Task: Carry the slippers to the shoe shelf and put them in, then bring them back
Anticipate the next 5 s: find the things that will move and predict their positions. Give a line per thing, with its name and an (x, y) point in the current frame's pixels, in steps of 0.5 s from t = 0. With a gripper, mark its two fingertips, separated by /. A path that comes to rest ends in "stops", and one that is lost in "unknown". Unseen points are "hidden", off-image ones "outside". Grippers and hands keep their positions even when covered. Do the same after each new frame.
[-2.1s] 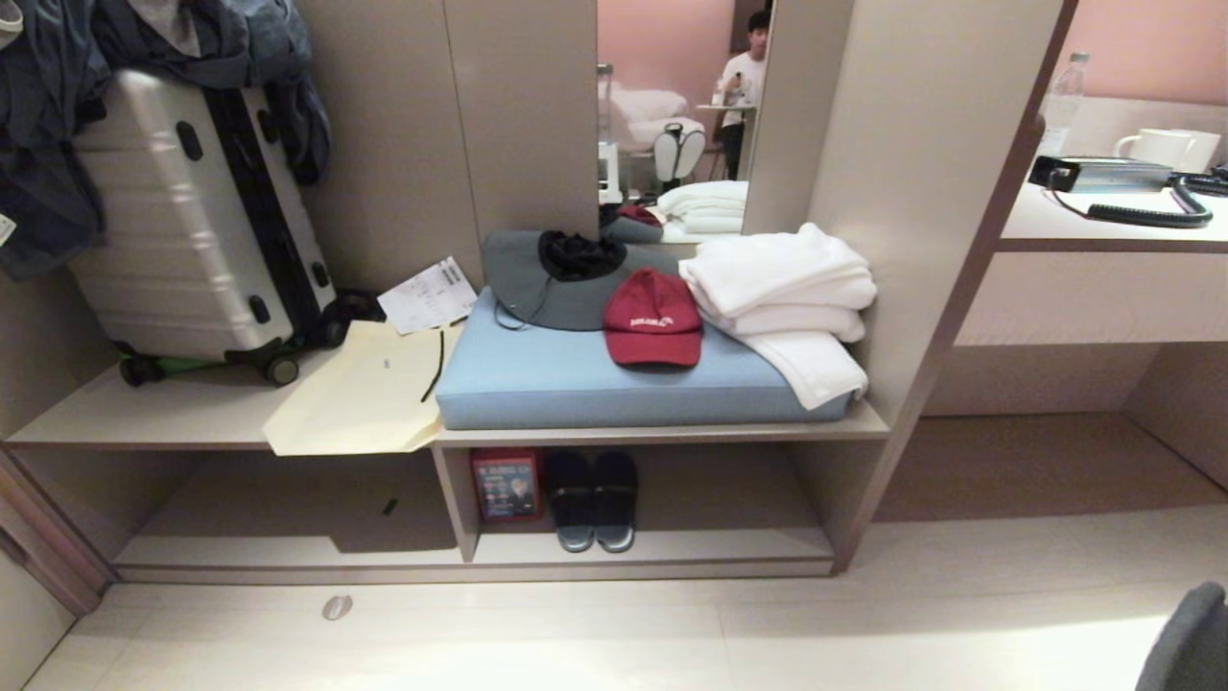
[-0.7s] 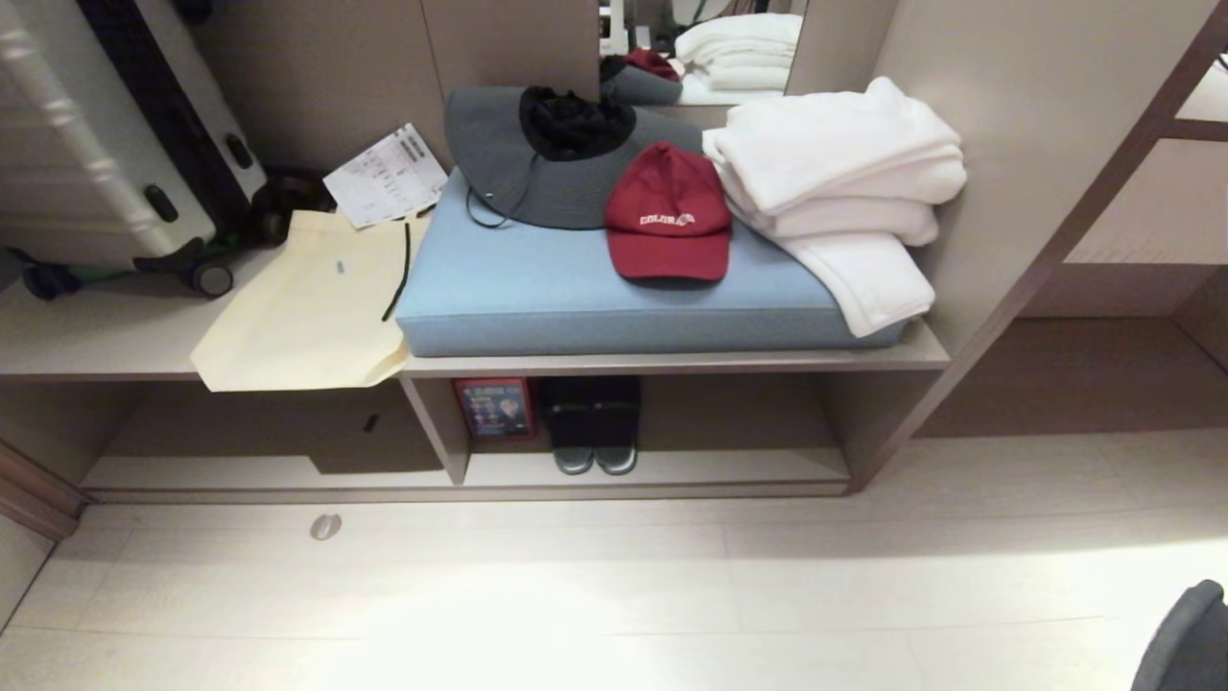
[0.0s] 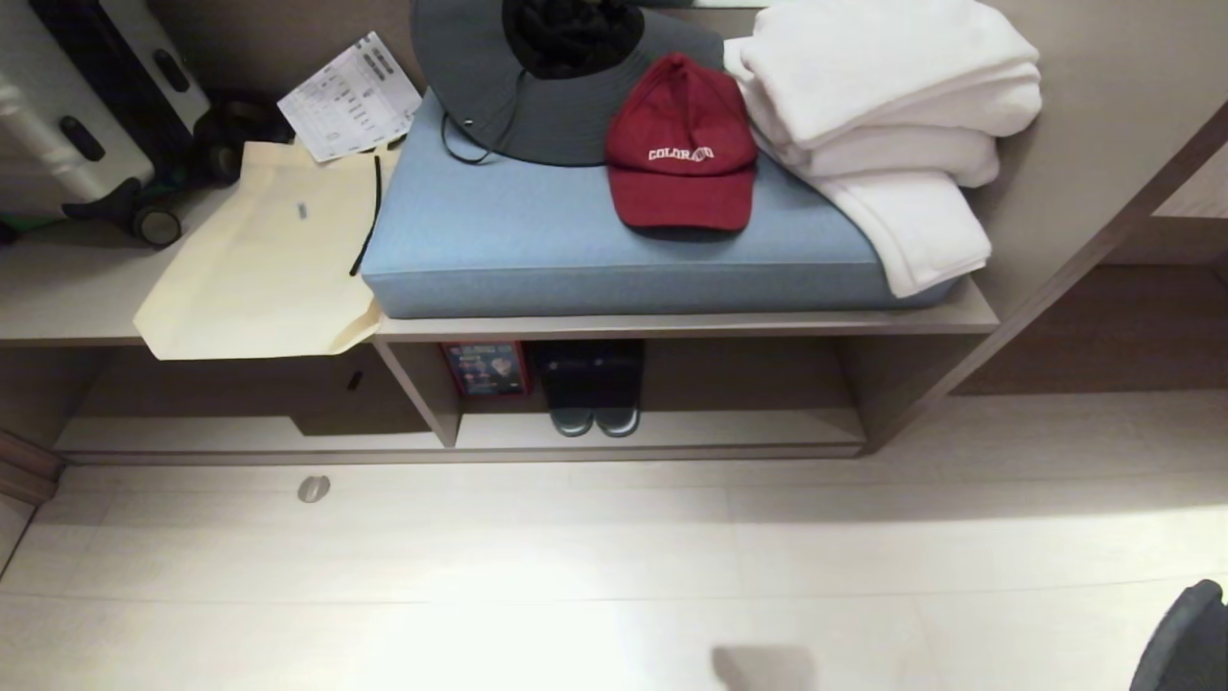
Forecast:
dark slipper: (1188, 651) (1188, 651) (1188, 651) (1188, 651) (1188, 651) (1188, 651) (1188, 651) (1188, 651) (1188, 651) (1191, 637) (1207, 571)

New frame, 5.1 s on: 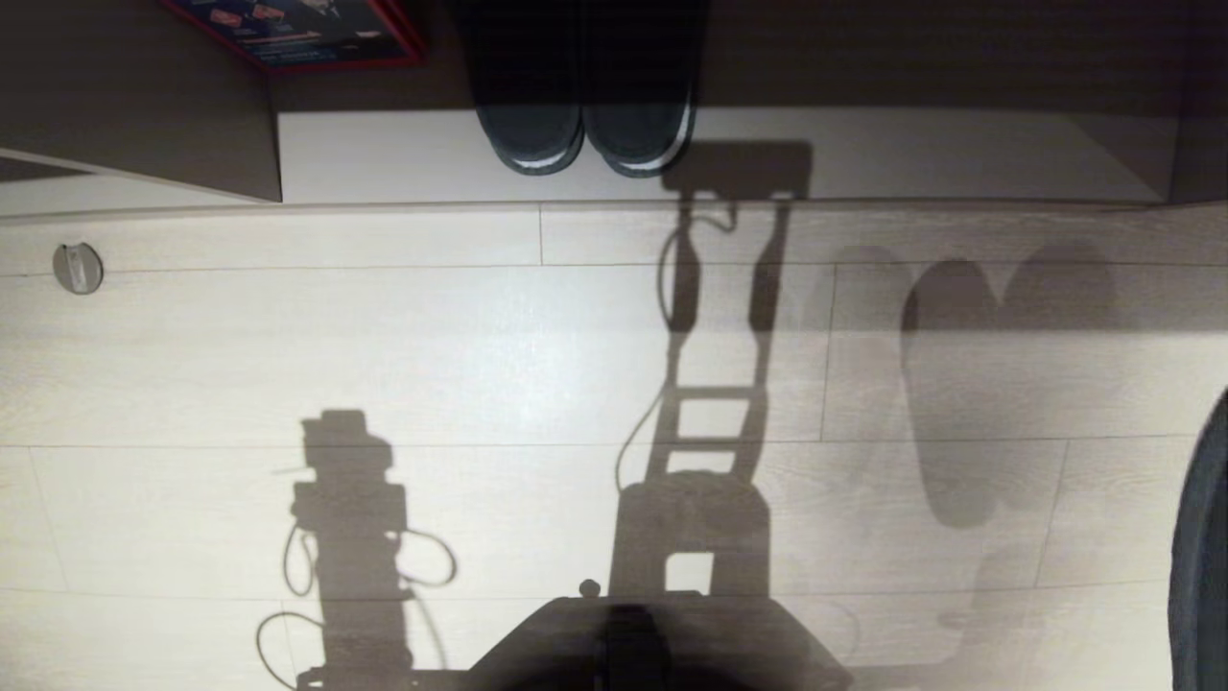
dark slipper: (1209, 562) (1113, 396) (1017, 230) (985, 147) (970, 102) (957, 94) (942, 100) (932, 117) (931, 126) (942, 123) (948, 121)
dark slipper: hidden hidden (1140, 205) (1094, 133) (1075, 99) (1072, 92) (1072, 93) (1078, 95) (1084, 97) stops
robot's right gripper: outside (1121, 315)/(1126, 313) (1078, 179)/(1083, 178) (1052, 71)/(1057, 70) (1049, 14)/(1053, 13) (1018, 27)/(1055, 22) (981, 52)/(1064, 42) (971, 74)/(1070, 61) (973, 96)/(1083, 81) (991, 77)/(1113, 60) (983, 124)/(1105, 105)

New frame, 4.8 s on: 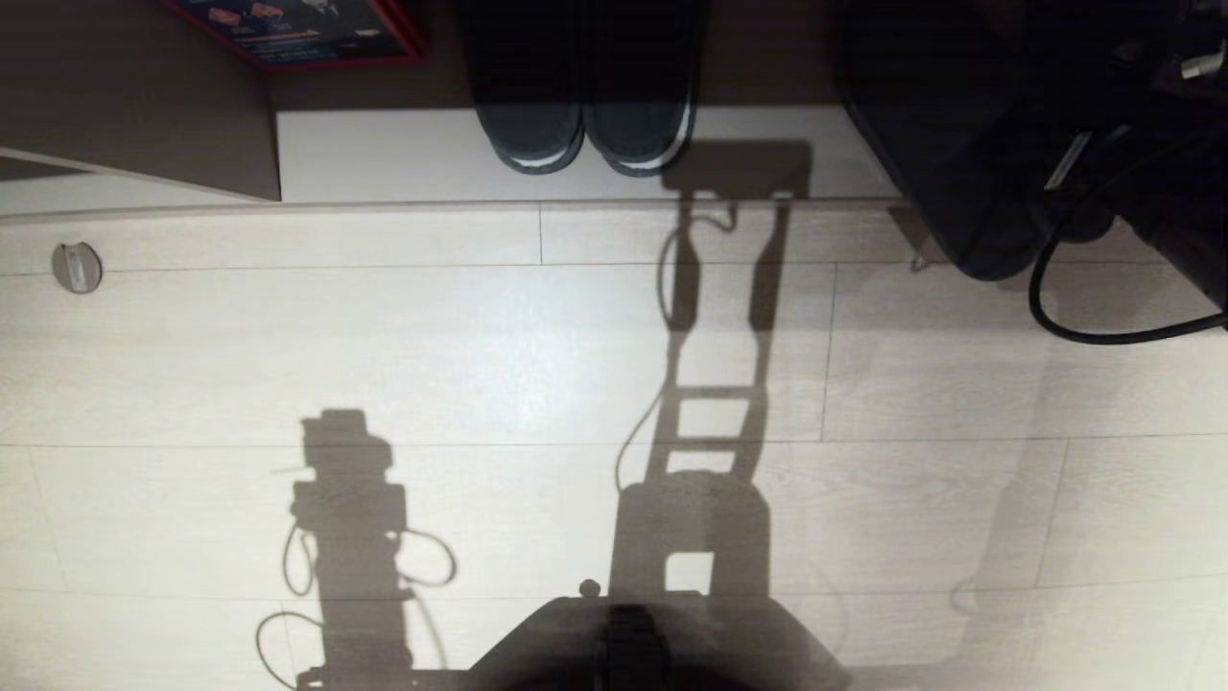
dark slipper: (948, 121) (948, 121) (944, 118) (934, 115) (914, 114) (894, 114) (892, 111) (914, 105) (945, 106) (977, 115) (987, 118)
robot's right gripper: (988, 101)/(1110, 84) (993, 144)/(1120, 118) (960, 210)/(1072, 171) (873, 164)/(987, 132) (853, 156)/(904, 142) (900, 121)/(903, 120) (923, 93)/(926, 92) (952, 66)/(955, 65) (988, 67)/(991, 66) (1010, 131)/(1013, 130) (1007, 150)/(1010, 149)

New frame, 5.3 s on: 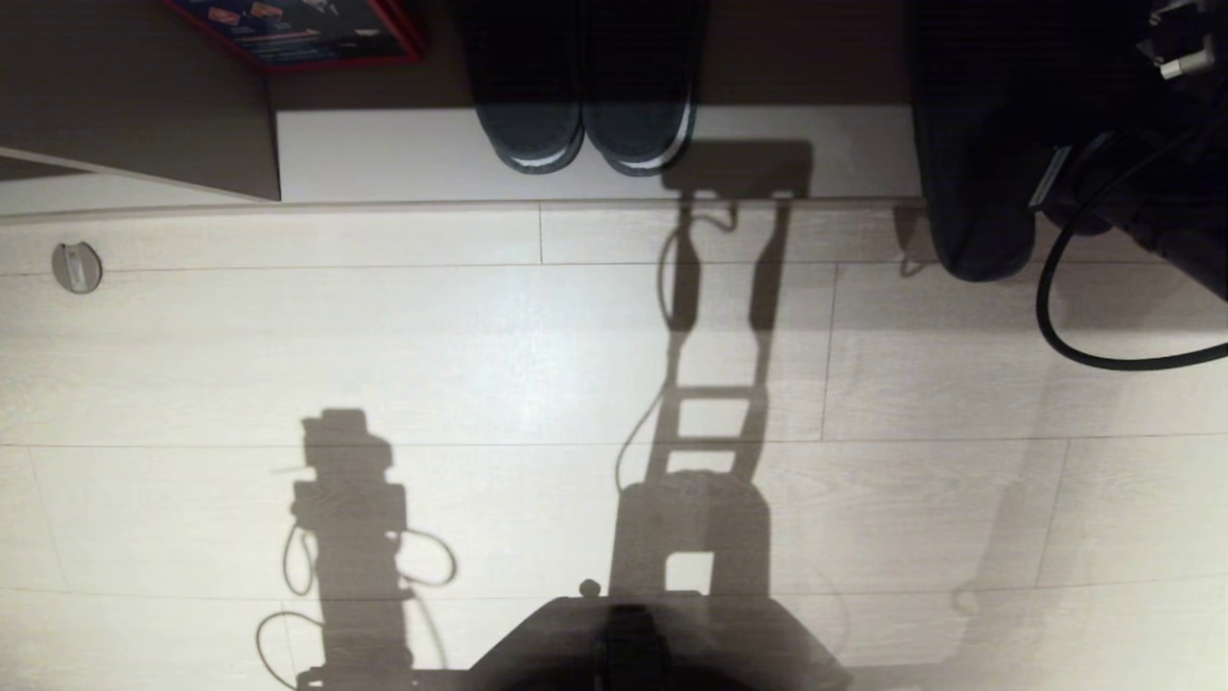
dark slipper: (984, 117) (959, 110) (974, 114) (979, 115) (979, 115) (979, 115) (979, 113) (980, 106) (982, 99) stops
robot's right gripper: (1010, 102)/(1013, 101) (992, 81)/(995, 81) (986, 123)/(989, 122) (1009, 192)/(1012, 191) (998, 318)/(1001, 317) (976, 364)/(978, 363) (958, 299)/(961, 298) (950, 262)/(953, 261) (953, 240)/(956, 239) (961, 260)/(964, 259) (1009, 283)/(1012, 282)

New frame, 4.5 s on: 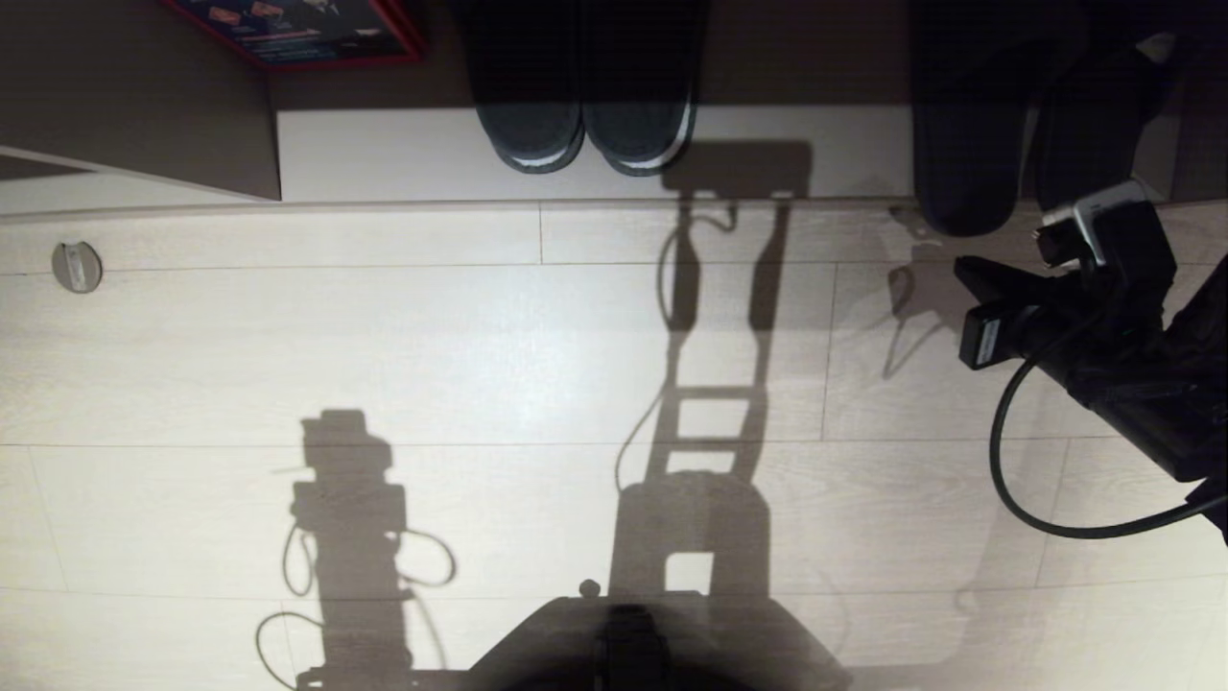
robot's right gripper: (964, 261)/(967, 260) (1012, 283)/(1015, 282) (1127, 197)/(1131, 195) (1094, 146)/(1098, 145) (1064, 111)/(1067, 110) (1055, 143)/(1059, 142) (1081, 137)/(1085, 136) (1106, 178)/(1110, 177) (1199, 310)/(1203, 309) outside outside

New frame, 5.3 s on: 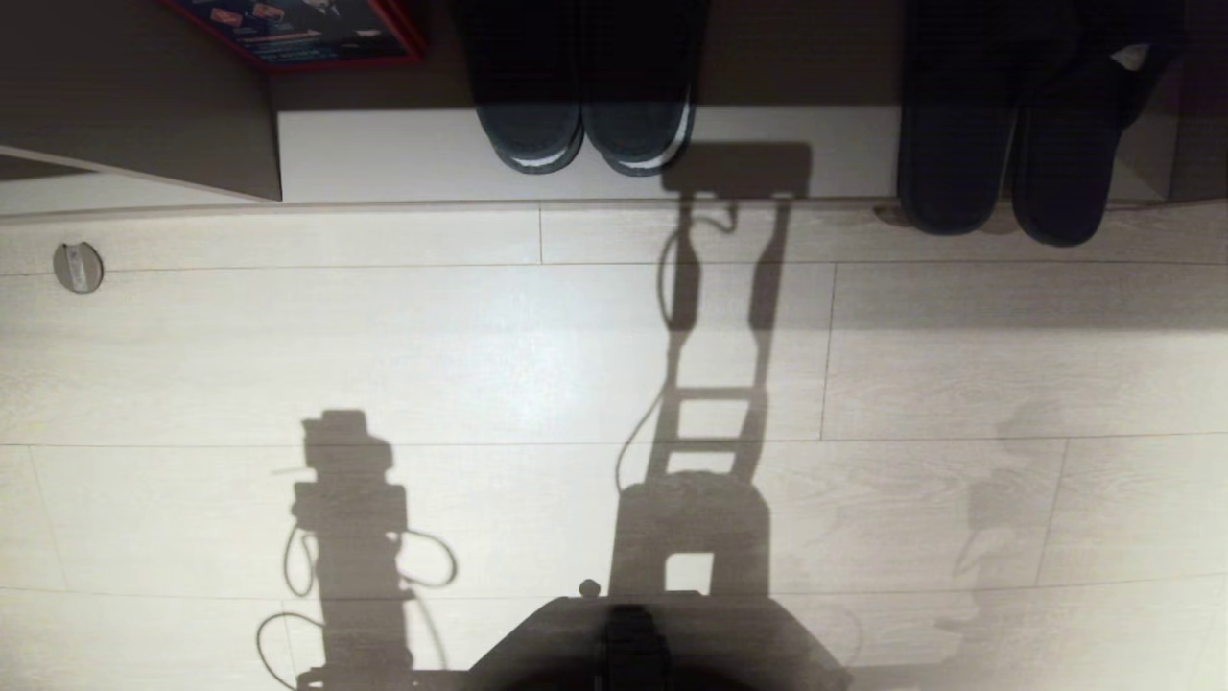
robot's right gripper: outside outside outside outside outside (1053, 223)/(1057, 222) (1066, 148)/(1107, 139) (1025, 149)/(1131, 132) (1040, 83)/(1173, 87) (1010, 72)/(1137, 89) (989, 39)/(1113, 57)

